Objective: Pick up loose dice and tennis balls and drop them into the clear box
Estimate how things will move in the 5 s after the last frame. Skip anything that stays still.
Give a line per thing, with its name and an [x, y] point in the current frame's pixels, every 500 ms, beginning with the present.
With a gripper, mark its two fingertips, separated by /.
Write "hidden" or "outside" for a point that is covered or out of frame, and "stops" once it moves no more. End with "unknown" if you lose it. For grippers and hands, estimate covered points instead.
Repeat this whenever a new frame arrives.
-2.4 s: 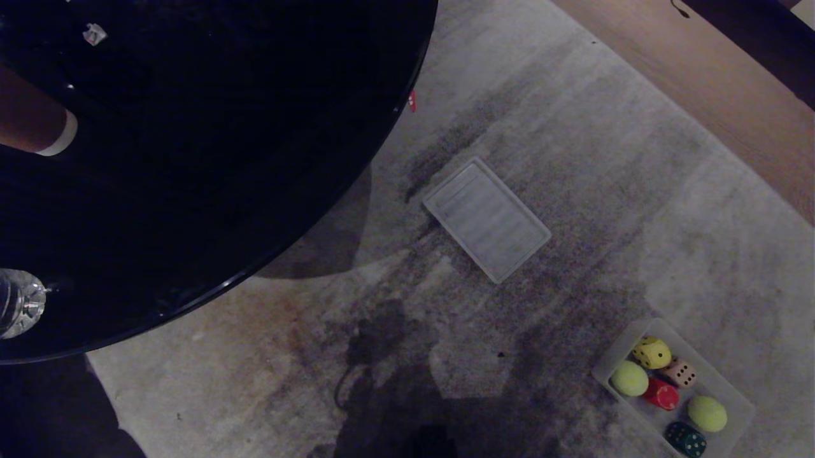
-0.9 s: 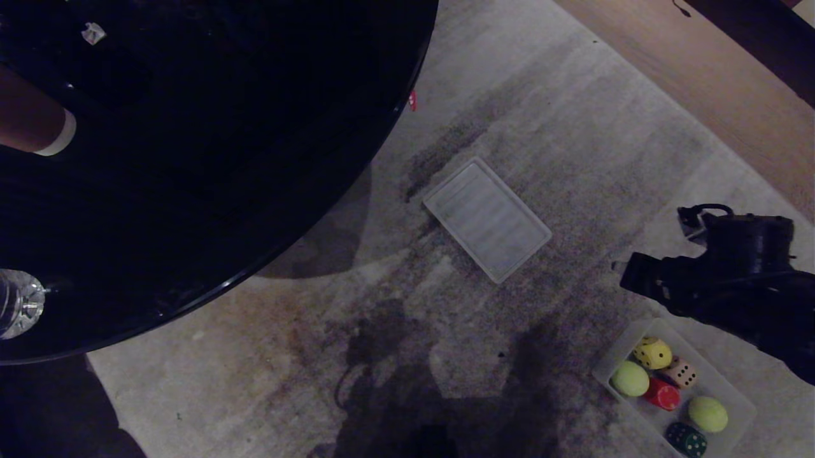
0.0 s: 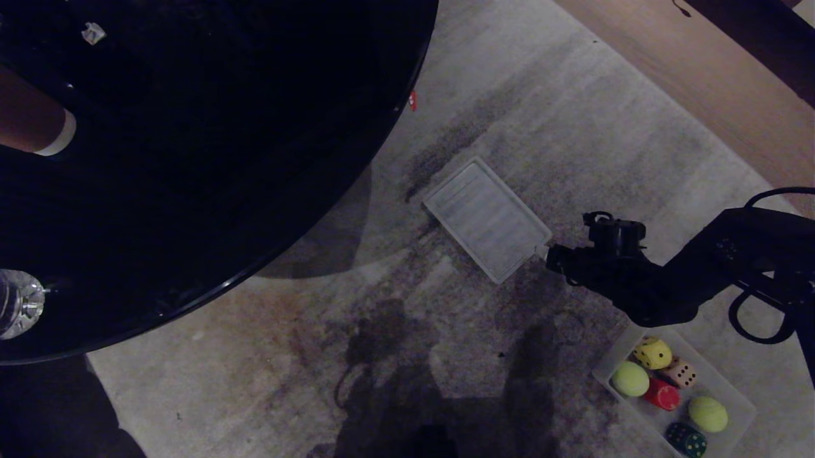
translucent plastic lid: [486, 219] [486, 219] [488, 235] [490, 256] [522, 257] [584, 306] [634, 368] [677, 428] [682, 447] [670, 440] [670, 440]
robot's right gripper: [539, 247]/[571, 257] [531, 243]/[567, 254] [537, 244]/[556, 248] [550, 248]/[552, 248] [593, 247]/[595, 248] [682, 299]/[686, 299] [749, 367]/[753, 367] outside outside outside outside

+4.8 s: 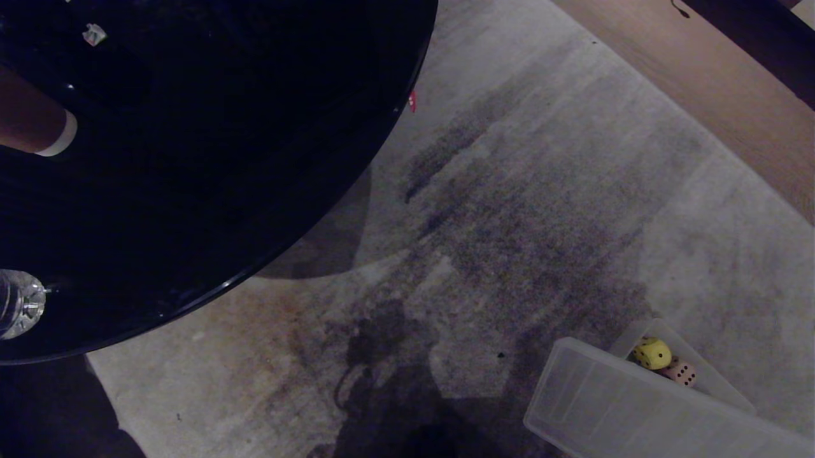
translucent plastic lid: [670, 440] [670, 440] [670, 443] [670, 446] [670, 453] stops

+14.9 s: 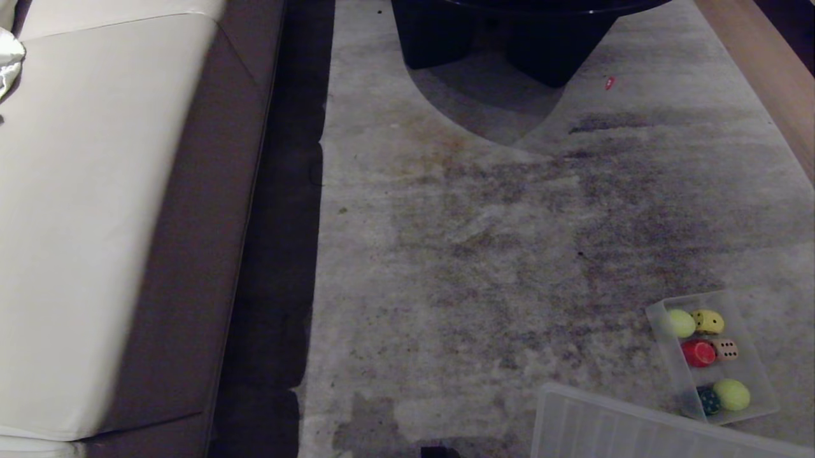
translucent plastic lid: [672, 457] [672, 457] [672, 457] [672, 457] [677, 456] [686, 438] [674, 368] [662, 298] [664, 264] [686, 286] [706, 309]
robot's right gripper: outside outside outside outside outside outside [807, 352]/[812, 354] [747, 286]/[750, 289] [742, 304]/[744, 307] [763, 332]/[764, 335] [777, 352]/[779, 355]

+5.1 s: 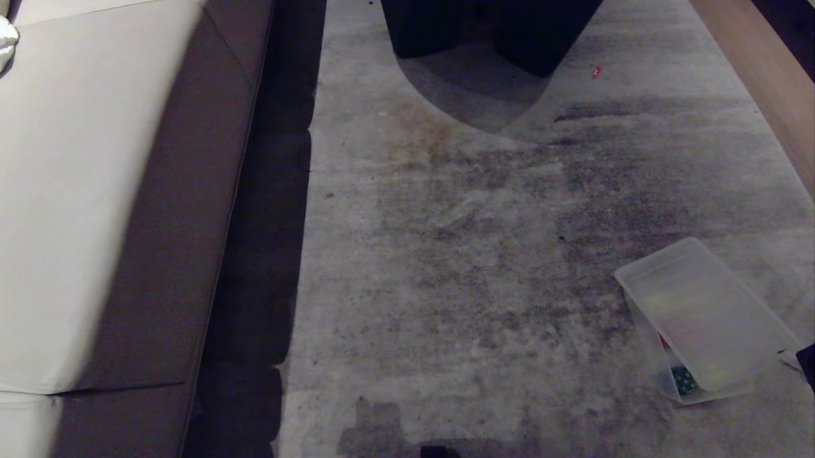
translucent plastic lid: [708, 312] [697, 325] [711, 319] [706, 328] [701, 336] stops
robot's right gripper: [780, 355]/[781, 358] [766, 374]/[767, 376] [768, 374]/[769, 377] [757, 386]/[757, 389] [743, 394]/[743, 397] [753, 400]/[754, 402] [755, 400]/[755, 403] [751, 392]/[754, 414] [752, 393]/[765, 427] [750, 397]/[777, 432] [770, 418]/[783, 434]

